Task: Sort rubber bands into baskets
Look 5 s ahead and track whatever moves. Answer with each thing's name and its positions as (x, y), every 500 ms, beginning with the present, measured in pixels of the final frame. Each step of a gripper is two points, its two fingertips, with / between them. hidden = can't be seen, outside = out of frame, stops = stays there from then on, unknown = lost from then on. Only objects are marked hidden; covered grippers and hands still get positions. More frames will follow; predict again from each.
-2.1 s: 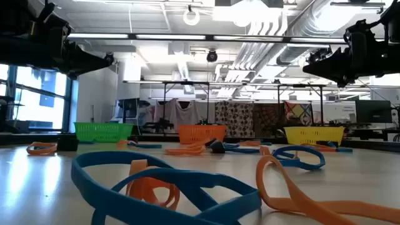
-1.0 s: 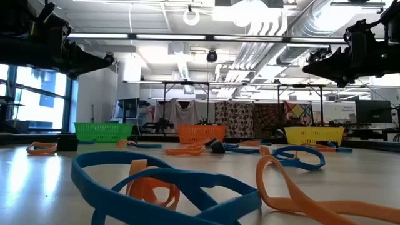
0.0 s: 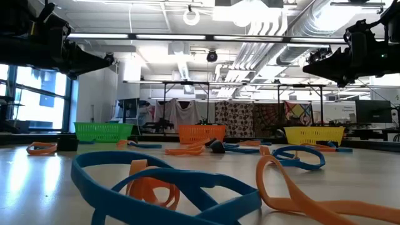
robot's right gripper: (303, 70)/(303, 70) (303, 71)/(303, 71) (303, 58)/(303, 58) (295, 71)/(295, 71) (277, 72)/(277, 72) (260, 77)/(260, 78) (236, 100)/(240, 103) (221, 124)/(228, 126) (229, 137)/(236, 138) (236, 141)/(243, 141) (237, 142)/(244, 142)

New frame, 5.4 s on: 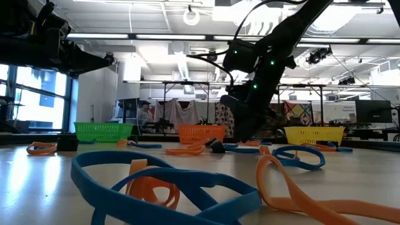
blue rubber band: (230, 146) (230, 146) (231, 146) (230, 144) (226, 140) (223, 136) (220, 132) (218, 130) hidden hidden hidden
orange rubber band: (244, 144) (240, 144) (234, 144) (228, 140) (220, 134) (217, 132) (215, 131) (214, 130) hidden hidden hidden
robot's right gripper: (235, 141)/(242, 142) (234, 152)/(241, 153) (236, 150)/(236, 150) (234, 141)/(234, 141) (213, 115)/(213, 115) (214, 112)/(214, 112) (220, 125)/(220, 125) (212, 120)/(212, 120) (204, 118)/(204, 118) (203, 129)/(203, 129) (203, 129)/(203, 129)

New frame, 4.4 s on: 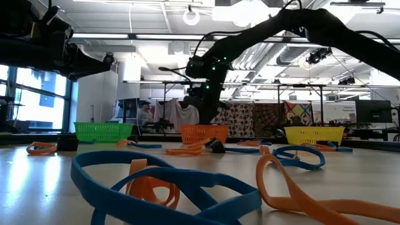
robot's left gripper: (110, 69)/(110, 69) (110, 69)/(110, 69) (110, 69)/(110, 69) (110, 68)/(110, 68) (110, 69)/(110, 69) (110, 69)/(110, 69) (110, 69)/(110, 69) (110, 69)/(110, 69) (110, 69)/(110, 69) (110, 69)/(110, 69) (111, 81)/(111, 81)
robot's right gripper: (202, 128)/(202, 128) (203, 129)/(203, 129) (203, 128)/(207, 127) (194, 107)/(194, 107) (178, 97)/(178, 97) (170, 100)/(170, 100) (159, 94)/(159, 94) (164, 99)/(164, 99) (168, 105)/(168, 105) (203, 96)/(203, 96) (217, 101)/(217, 101)

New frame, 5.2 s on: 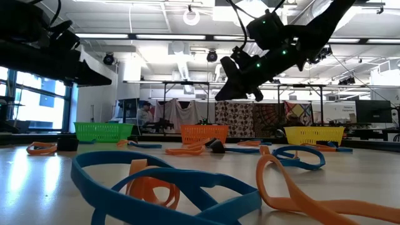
robot's right gripper: (216, 99)/(216, 99) (213, 98)/(213, 98) (212, 95)/(212, 95) (208, 93)/(209, 94) (203, 101)/(207, 102) (203, 112)/(207, 113) (197, 125)/(201, 126) (202, 133)/(209, 133) (201, 137)/(207, 138) (200, 138)/(204, 139) (198, 133)/(198, 133)

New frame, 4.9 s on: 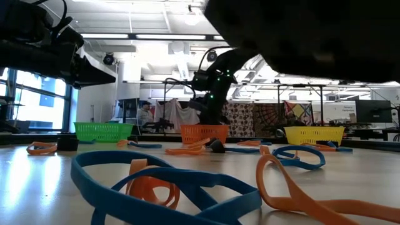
blue rubber band: hidden hidden hidden hidden hidden (208, 107) (237, 110) (267, 113) (293, 118) (302, 129) (306, 137)
robot's right gripper: (201, 137)/(201, 137) (197, 121)/(197, 121) (201, 139)/(205, 140) (201, 139)/(202, 140) (196, 122)/(196, 122) (205, 101)/(205, 101) (222, 108)/(222, 108) (251, 109)/(251, 109) (293, 114)/(293, 114) (299, 127)/(299, 127) (303, 131)/(303, 131)

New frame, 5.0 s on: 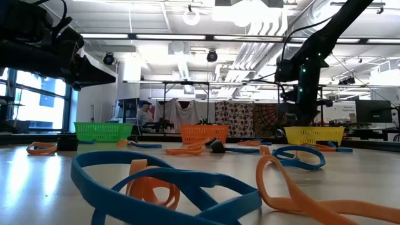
robot's left gripper: (115, 81)/(115, 81) (116, 77)/(116, 77) (116, 77)/(116, 77) (116, 77)/(116, 77) (116, 77)/(116, 77) (116, 77)/(116, 77) (117, 72)/(117, 72) (124, 71)/(124, 71) (134, 75)/(134, 75) (140, 80)/(140, 80) (137, 96)/(137, 96)
robot's right gripper: (303, 131)/(303, 131) (306, 131)/(306, 131) (302, 125)/(302, 125) (300, 124)/(300, 124) (296, 124)/(301, 123) (286, 97)/(286, 97) (257, 88)/(257, 88) (245, 80)/(245, 80) (243, 77)/(243, 77) (243, 73)/(243, 73) (243, 69)/(243, 69)

